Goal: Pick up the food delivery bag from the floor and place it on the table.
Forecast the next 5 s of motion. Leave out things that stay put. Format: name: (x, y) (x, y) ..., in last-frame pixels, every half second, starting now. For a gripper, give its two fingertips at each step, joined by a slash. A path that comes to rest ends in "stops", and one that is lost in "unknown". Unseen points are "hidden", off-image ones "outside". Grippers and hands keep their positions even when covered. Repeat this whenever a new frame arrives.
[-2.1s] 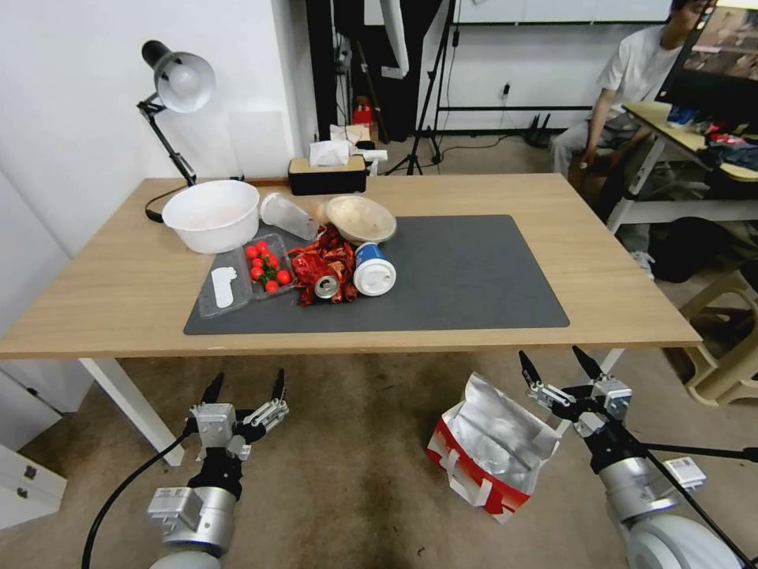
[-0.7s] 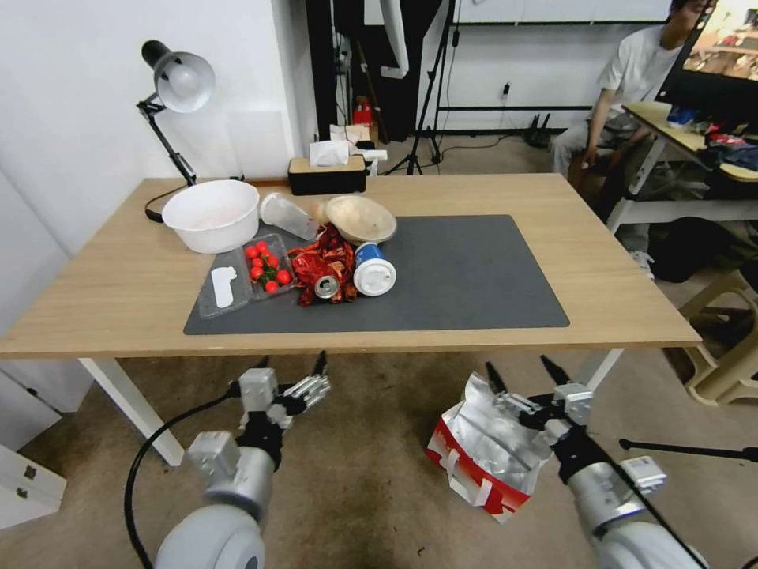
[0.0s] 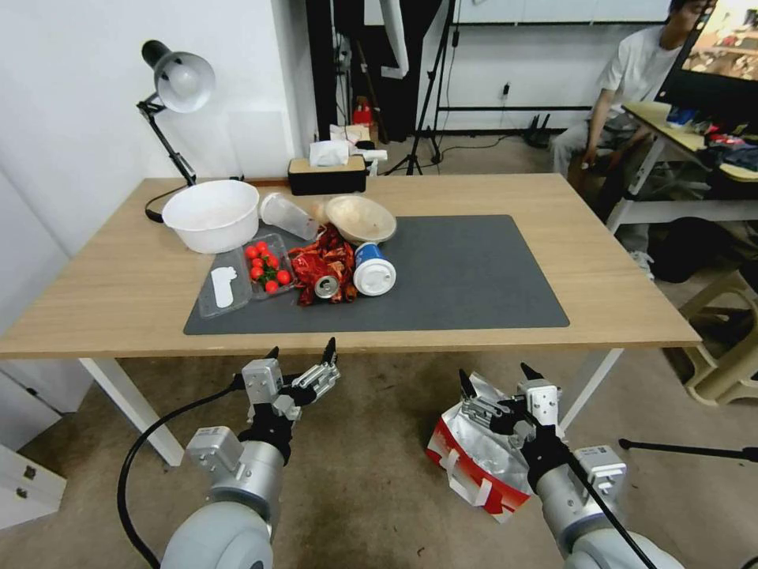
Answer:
red and white delivery bag: (491, 449) (491, 448) (493, 446) (495, 443) (497, 440) (499, 436) (501, 434) (503, 431) (506, 428) (508, 425) (511, 421)
robot's left gripper: (281, 348)/(335, 339) (276, 352)/(330, 342) (274, 354)/(328, 344) (275, 355)/(329, 345) (271, 356)/(326, 348) stops

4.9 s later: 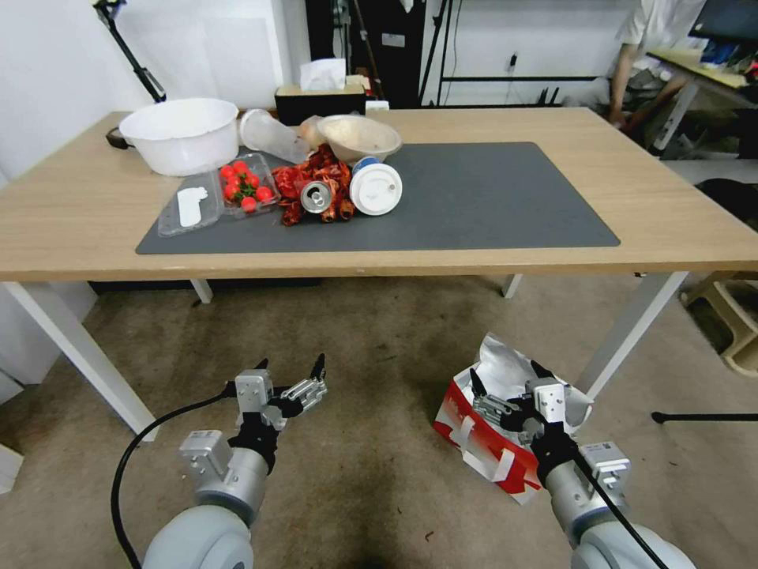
red and white delivery bag: (510, 422) (513, 418) (515, 415) (518, 411) (520, 407) (523, 403) (526, 399) (529, 395) (531, 390) stops
robot's right gripper: (532, 363)/(473, 370) (534, 362)/(475, 370) (533, 363)/(474, 371) (534, 365)/(474, 372) (533, 364)/(474, 372) (535, 364)/(475, 372) (535, 364)/(475, 371) (534, 365)/(475, 373) (535, 365)/(475, 373) (536, 364)/(476, 372) (551, 327)/(496, 343)

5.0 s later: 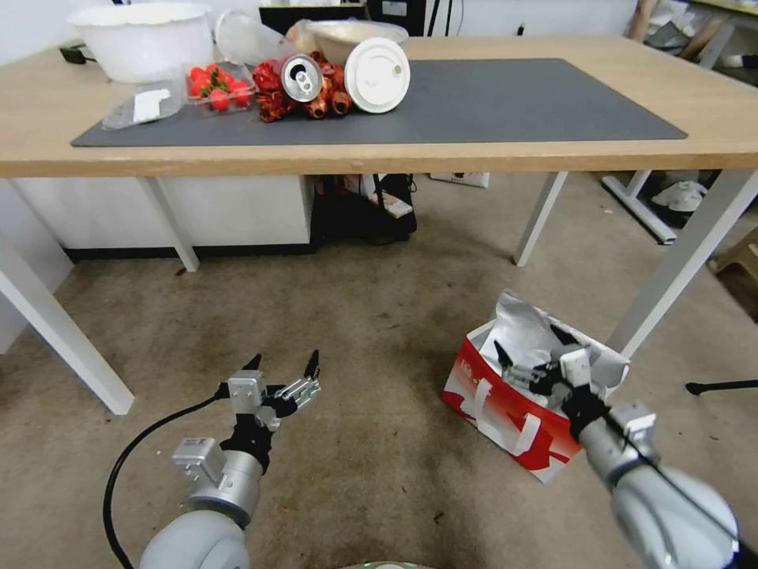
red and white delivery bag: (532, 389) (532, 389) (532, 389) (532, 389) (532, 389) (532, 391) (533, 389) (520, 415) (478, 441) (459, 446) (460, 460)
robot's left gripper: (263, 355)/(318, 351) (259, 354)/(314, 349) (257, 357)/(312, 350) (252, 360)/(307, 353) (246, 360)/(301, 351) (242, 357)/(298, 348) (238, 354)/(294, 344) (241, 352)/(296, 341) (229, 346)/(284, 334) (223, 343)/(280, 331) (218, 341)/(274, 327)
robot's right gripper: (551, 327)/(496, 343) (551, 284)/(511, 310) (536, 287)/(507, 315) (519, 284)/(494, 313) (513, 299)/(494, 323) (510, 309)/(503, 318) (506, 310)/(506, 310) (492, 323)/(492, 324) (466, 327)/(466, 327) (474, 336)/(474, 336) (469, 352)/(470, 352)

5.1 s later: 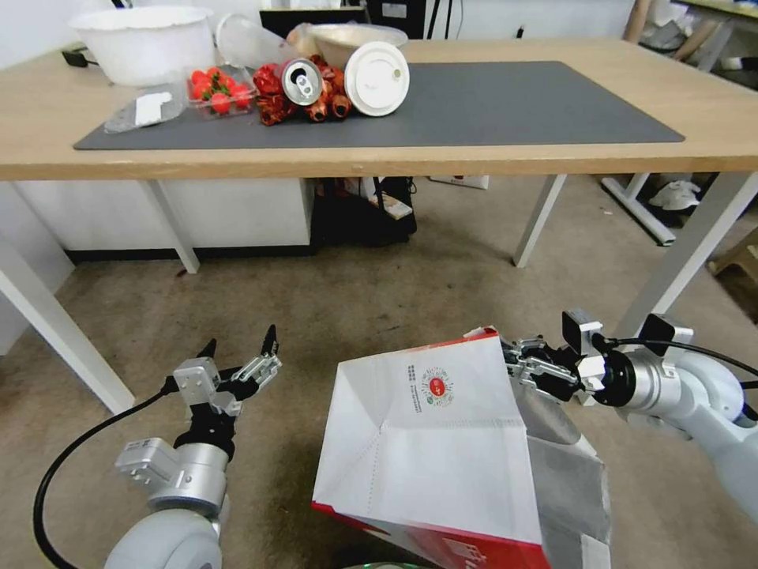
robot's right gripper: (469, 357)/(469, 357) (465, 364)/(465, 364) (466, 368)/(466, 368) (464, 372)/(464, 372) (463, 370)/(464, 370) (464, 367)/(464, 368) (466, 367)/(466, 367) (468, 366)/(468, 367) (471, 361)/(471, 361) stops

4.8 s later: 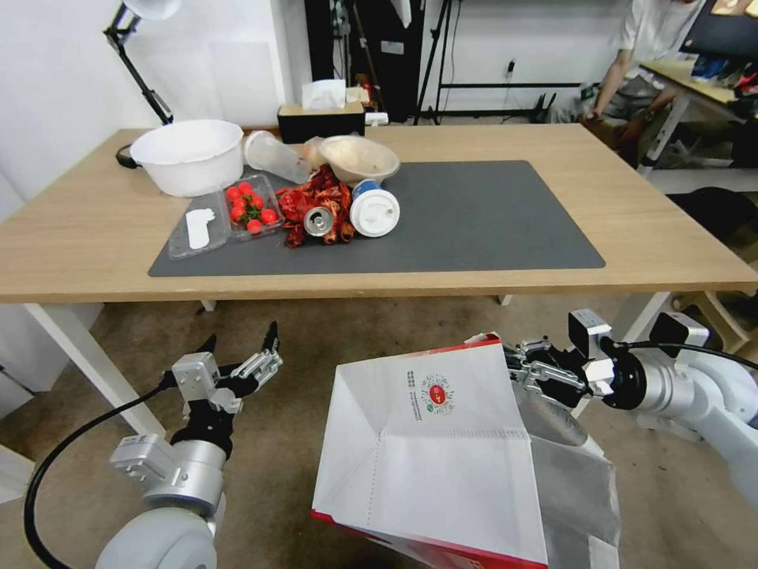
red and white delivery bag: (464, 467) (464, 468) (462, 468) (462, 468) (462, 468) (463, 471) (465, 474) (465, 474) (469, 452) (493, 325) (512, 239)
robot's right gripper: (471, 361)/(471, 361) (471, 361)/(471, 361) (470, 361)/(470, 361) (470, 361)/(470, 361) (470, 362)/(470, 362) (470, 363)/(470, 364) (473, 367)/(473, 367) (472, 367)/(472, 367) (487, 345)/(487, 346) (545, 193)/(545, 193) (576, 97)/(576, 97)

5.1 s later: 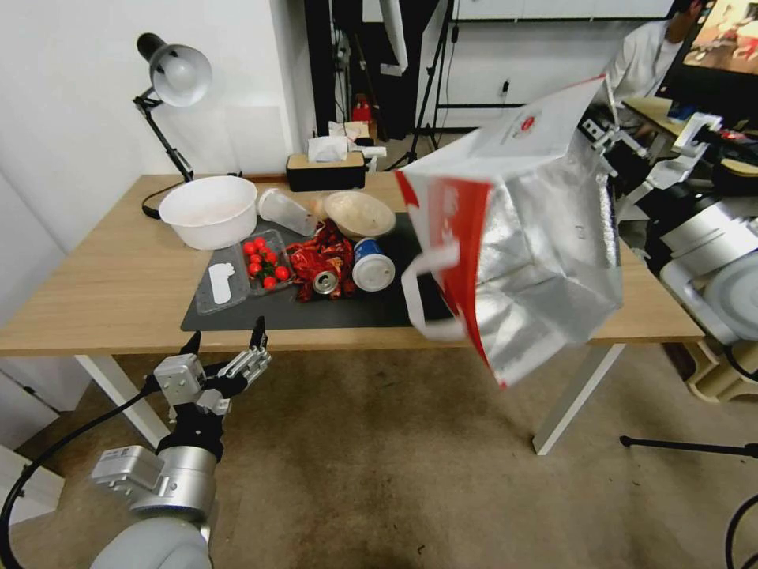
red and white delivery bag: (515, 225) (521, 210) (518, 207) (511, 206) (502, 204) (493, 201) stops
robot's left gripper: (203, 332)/(264, 317) (203, 334)/(264, 319) (203, 337)/(264, 322) (202, 337)/(263, 322) (204, 336)/(265, 322) (203, 335)/(264, 321) (198, 330)/(261, 317) (197, 325)/(261, 316) (202, 332)/(267, 327) (221, 356)/(280, 351) (220, 355)/(280, 351)
robot's right gripper: (574, 106)/(574, 106) (581, 123)/(581, 123) (586, 129)/(586, 129) (589, 132)/(589, 132) (601, 130)/(585, 115) (603, 139)/(569, 117) (600, 152)/(556, 144) (601, 174)/(545, 188) (582, 261)/(527, 272) (561, 331)/(509, 336) (554, 349)/(502, 352)

